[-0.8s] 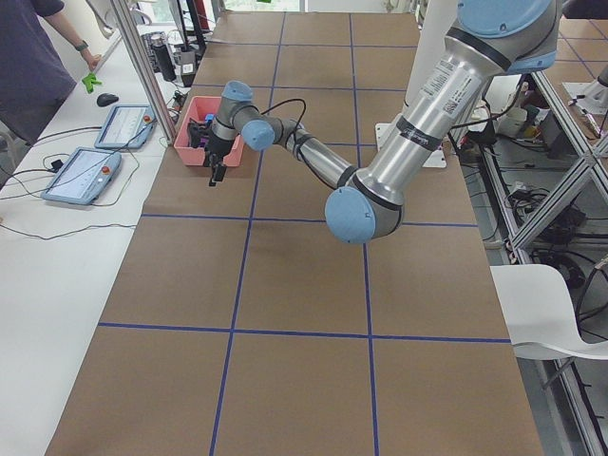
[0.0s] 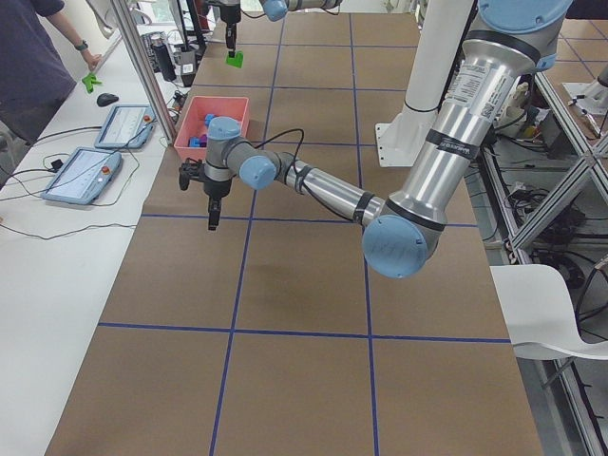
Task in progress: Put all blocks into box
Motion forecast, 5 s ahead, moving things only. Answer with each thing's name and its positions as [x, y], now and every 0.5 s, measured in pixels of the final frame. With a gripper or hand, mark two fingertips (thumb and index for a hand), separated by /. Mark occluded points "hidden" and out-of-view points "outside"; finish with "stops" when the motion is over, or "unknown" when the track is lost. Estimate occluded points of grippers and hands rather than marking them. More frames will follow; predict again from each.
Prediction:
green block: [235, 60] [225, 84] [216, 109] [212, 124] stops
human hand with wristwatch on the right: [101, 57]/[94, 70] [94, 57]/[93, 70] [87, 57]/[91, 69] [75, 63]/[76, 73] [58, 67]/[54, 77] [43, 62]/[39, 73] [28, 56]/[24, 70] [22, 55]/[19, 70] [23, 57]/[20, 72] [43, 58]/[39, 72] [72, 60]/[68, 72]
human hand on the left: outside outside outside outside [26, 50]/[30, 57] [22, 43]/[28, 51] [18, 36]/[26, 44] [17, 34]/[25, 43] [19, 36]/[26, 45] [21, 55]/[29, 65] [23, 83]/[32, 94]
robot's left gripper: [211, 228]/[212, 208] [221, 260]/[227, 238] [233, 276]/[241, 253] [235, 283]/[243, 259] [226, 291]/[237, 266] [227, 303]/[238, 275] [239, 318]/[247, 286] [254, 331]/[260, 298] [259, 334]/[266, 301] stops
robot's right gripper: [232, 56]/[233, 53] [217, 77]/[217, 73] [207, 98]/[208, 94] [205, 100]/[207, 91] [203, 64]/[206, 54] [230, 28]/[229, 19] [263, 30]/[261, 21] [274, 22]/[273, 13] [278, 13]/[280, 7] [292, 12]/[292, 7] [295, 8]/[294, 1]

